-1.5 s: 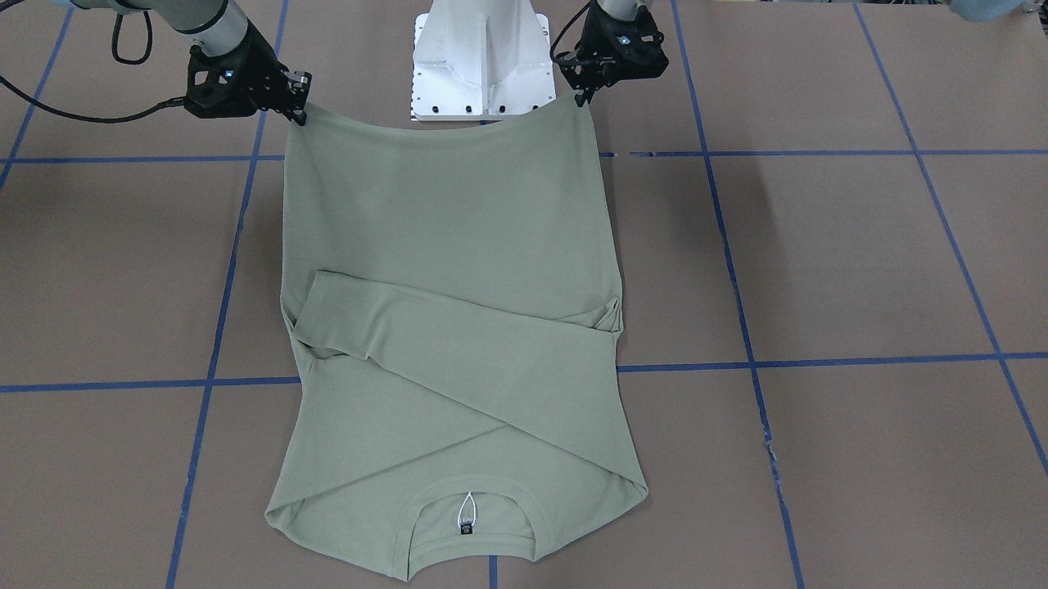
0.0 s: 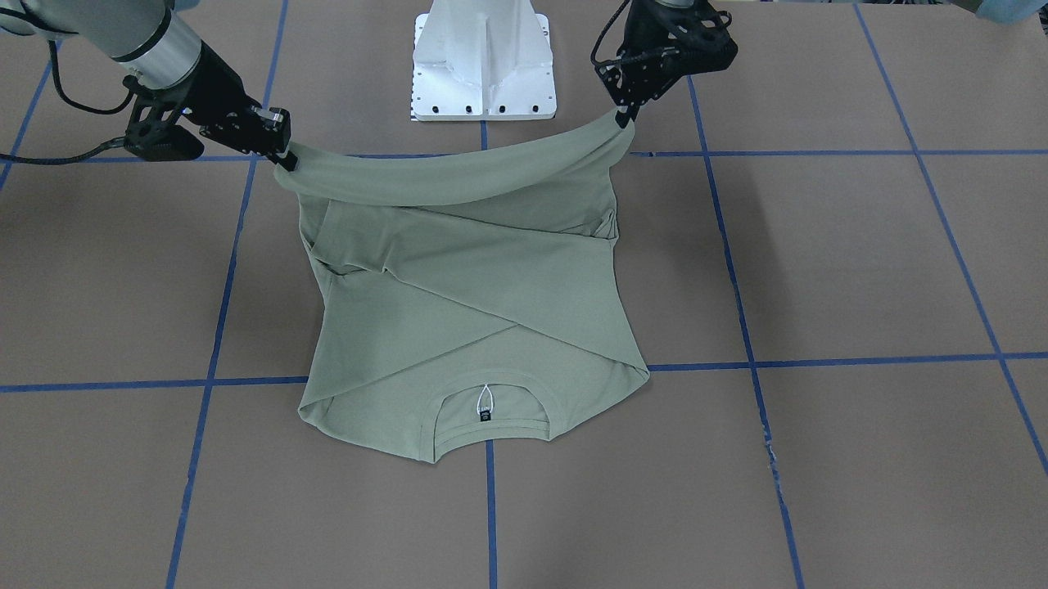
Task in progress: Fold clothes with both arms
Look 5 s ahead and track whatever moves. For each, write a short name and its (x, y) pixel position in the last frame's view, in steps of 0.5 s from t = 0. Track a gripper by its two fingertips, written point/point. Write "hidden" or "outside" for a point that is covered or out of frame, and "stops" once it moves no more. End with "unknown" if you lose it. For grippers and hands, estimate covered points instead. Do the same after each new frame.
green long-sleeved shirt: (467, 285) (468, 299) (469, 314) (470, 329) stops
robot's left gripper: (626, 129)/(623, 130) (644, 178)/(641, 179) (663, 271)/(660, 272) (671, 341)/(669, 342) (669, 352)/(667, 353) (661, 351)/(659, 352) (666, 347)/(652, 353) (686, 333)/(639, 355) (677, 325)/(628, 345) (672, 321)/(623, 340) (671, 319)/(621, 338)
robot's right gripper: (294, 168)/(291, 168) (301, 250)/(299, 250) (298, 318)/(296, 317) (302, 363)/(300, 362) (287, 377)/(285, 376) (292, 380)/(290, 379) (303, 379)/(295, 376) (323, 377)/(278, 363) (329, 317)/(276, 307) (330, 273)/(279, 267) (337, 270)/(286, 264)

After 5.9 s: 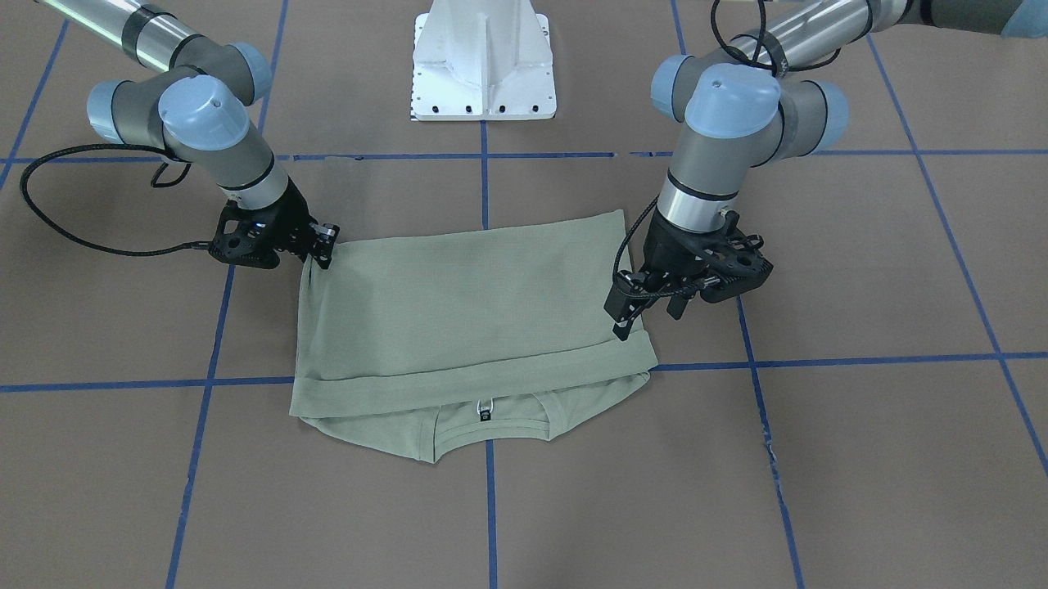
green long-sleeved shirt: (470, 329) (462, 324) (404, 270) (366, 231) (357, 218) (357, 218) (357, 218) (357, 218) (357, 218) (357, 218) (365, 222)
robot's left gripper: (671, 318)/(621, 337) (668, 315)/(617, 332) (664, 307)/(613, 323) (656, 297)/(605, 312) (639, 284)/(587, 296) (580, 216)/(532, 224) (538, 158)/(496, 169) (540, 167)/(498, 179) (541, 178)/(500, 190) (535, 187)/(496, 199) (528, 196)/(505, 204)
robot's right gripper: (328, 266)/(313, 264) (305, 246)/(303, 246) (290, 163)/(287, 163) (286, 93)/(282, 93) (305, 88)/(269, 86) (317, 119)/(268, 119) (306, 136)/(258, 137) (305, 141)/(257, 141) stops

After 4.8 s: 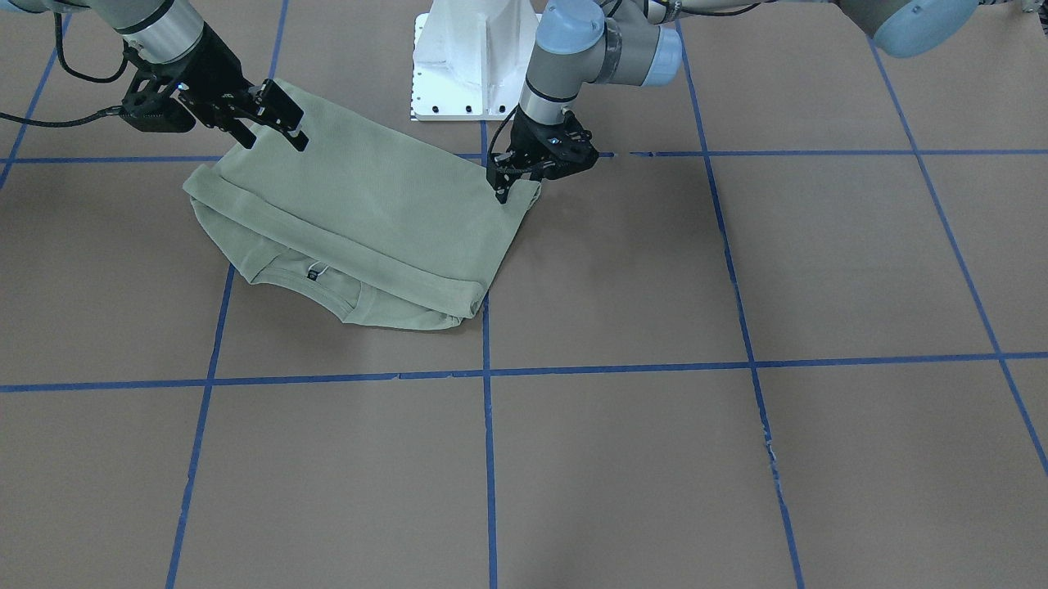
green long-sleeved shirt: (357, 218) (373, 226) (391, 238) (426, 285) (454, 325) (458, 338) (462, 352) stops
robot's left gripper: (532, 191)/(499, 201) (523, 209)/(519, 210) (551, 252)/(548, 253) (579, 339)/(575, 340) (584, 426)/(580, 427) (551, 473)/(546, 474) (558, 486)/(531, 489) (612, 497)/(543, 498) (687, 421)/(622, 416) (697, 326)/(631, 317) (700, 311)/(636, 303)
robot's right gripper: (304, 148)/(256, 146) (303, 148)/(255, 146) (296, 152)/(248, 150) (302, 153)/(254, 153) (315, 159)/(267, 161) (315, 168)/(267, 168) (311, 177)/(263, 177) (340, 214)/(290, 209) (386, 228)/(327, 226) (421, 226)/(364, 225) (437, 217)/(383, 218)

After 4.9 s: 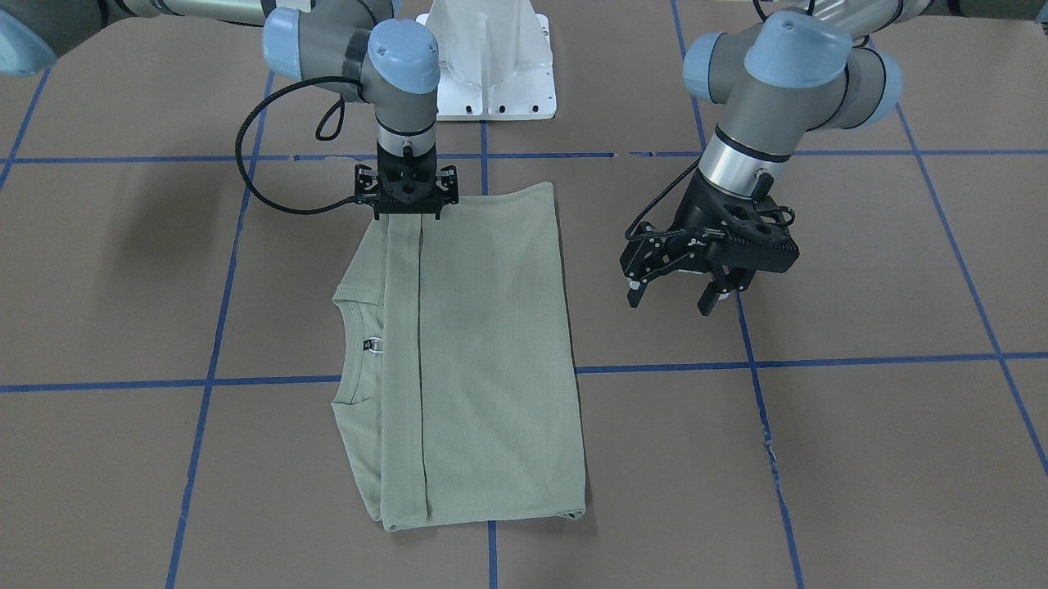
robot's left gripper: (699, 313)/(634, 304) (698, 308)/(634, 300) (687, 303)/(624, 295) (683, 301)/(621, 293) (677, 299)/(614, 290) stops
robot's right gripper: (435, 216)/(380, 217) (434, 218)/(381, 218) (424, 218)/(371, 217) (416, 221)/(362, 220) (386, 232)/(331, 230) (335, 229)/(277, 228) (356, 242)/(295, 244) (407, 298)/(346, 304) (421, 340)/(360, 350) (427, 348)/(371, 359) (417, 350)/(390, 356)

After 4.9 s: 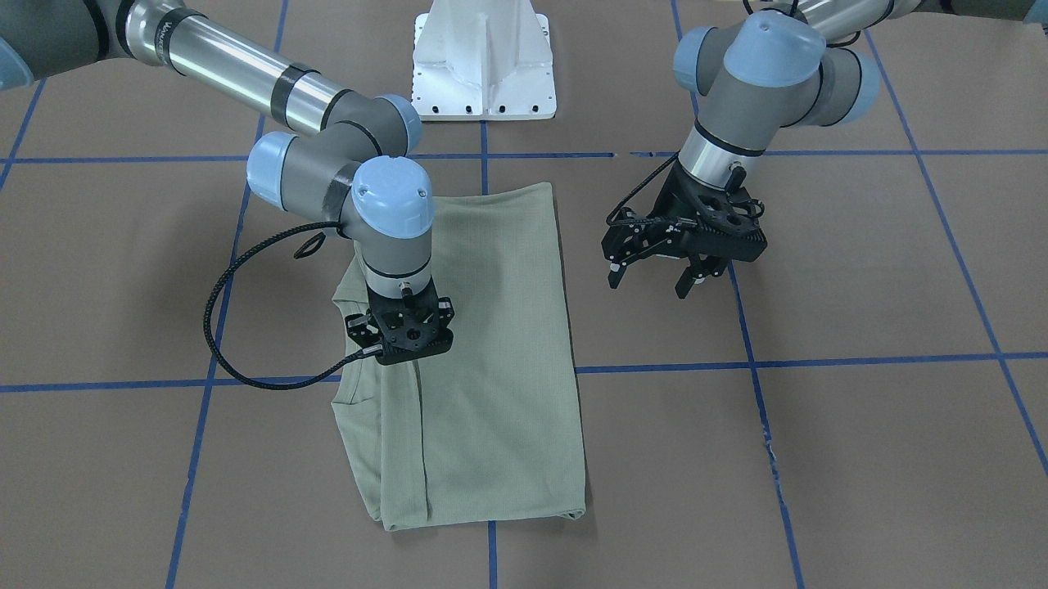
robot's left gripper: (676, 296)/(614, 286) (677, 296)/(615, 286) (676, 295)/(614, 285) (676, 295)/(614, 284) (673, 293)/(611, 282) (670, 291)/(608, 280) (668, 285)/(605, 273) (661, 278)/(597, 263) (660, 272)/(595, 256) stops
robot's right gripper: (418, 350)/(388, 357) (415, 349)/(395, 354) (411, 351)/(399, 353) (405, 355)/(405, 356) (369, 361)/(368, 361) (346, 354)/(345, 354) (340, 355)/(337, 356) (335, 365)/(303, 372) (382, 385)/(317, 399) (391, 414)/(328, 430) (377, 413)/(314, 430)

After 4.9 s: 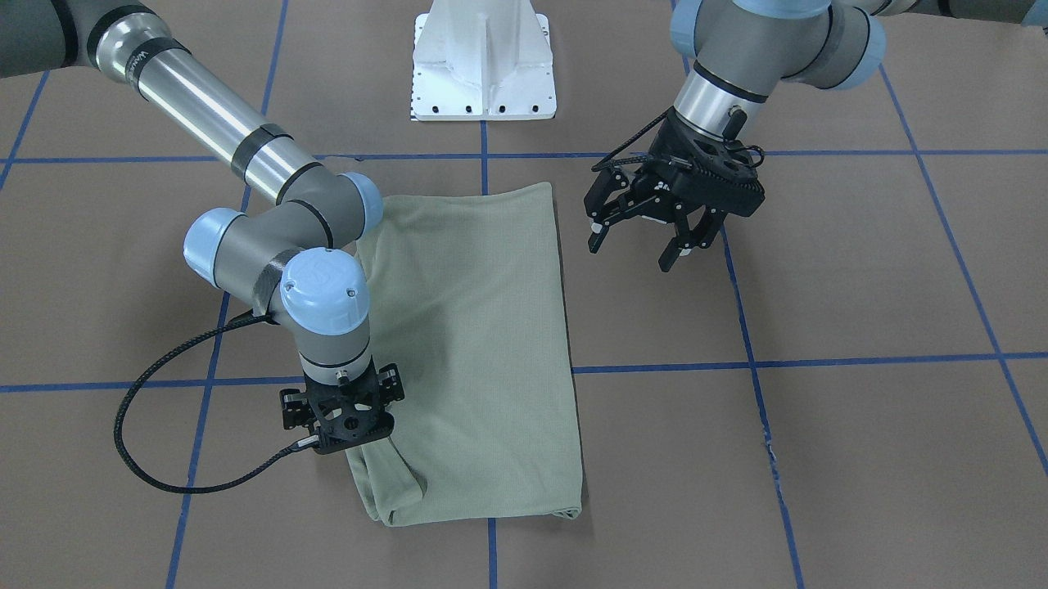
robot's right gripper: (380, 413)/(317, 430) (360, 423)/(295, 440) (309, 443)/(240, 460) (314, 455)/(243, 473) (397, 452)/(329, 469) (418, 462)/(387, 471) (413, 471)/(397, 477) (402, 478)/(401, 479) (375, 500)/(375, 500) (327, 506)/(325, 507) (341, 497)/(292, 516)

